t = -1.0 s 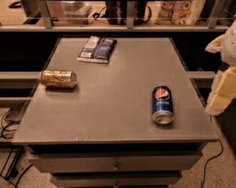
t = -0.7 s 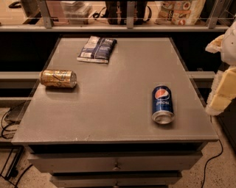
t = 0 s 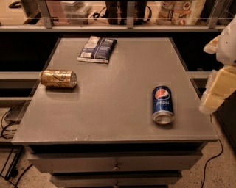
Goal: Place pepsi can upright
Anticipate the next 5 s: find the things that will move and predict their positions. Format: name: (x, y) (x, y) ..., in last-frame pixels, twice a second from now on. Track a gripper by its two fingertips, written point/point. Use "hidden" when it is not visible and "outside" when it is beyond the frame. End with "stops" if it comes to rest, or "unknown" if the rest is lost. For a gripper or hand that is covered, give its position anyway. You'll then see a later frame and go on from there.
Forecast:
blue Pepsi can: (163, 104) (163, 104) (163, 104) (163, 104) (163, 104) (163, 104) (163, 104) (163, 105) (164, 106) (163, 98) (162, 91)
robot gripper: (204, 111)/(205, 50) (192, 110)/(197, 53) (180, 109)/(189, 56) (169, 107)/(183, 60) (160, 104)/(181, 63) (149, 106)/(172, 70) (140, 109)/(166, 81) (143, 111)/(166, 89) (147, 109)/(164, 92) (146, 100)/(160, 82) (144, 90)/(156, 72)

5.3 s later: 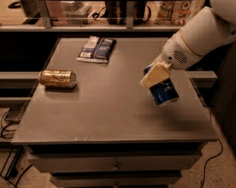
blue Pepsi can: (161, 85) (160, 80) (154, 77) (144, 74) (135, 66) (130, 66) (129, 66) (128, 68) (128, 71) (130, 76) (131, 80)
robot gripper: (143, 84)/(153, 65) (142, 79)/(149, 58) (136, 77)/(142, 55) (128, 74)/(134, 52) (121, 67)/(125, 43) (117, 68)/(120, 43) (117, 69)/(120, 44) (116, 69)/(120, 45) (117, 73)/(122, 49) (119, 77)/(126, 54) (120, 82)/(128, 58)

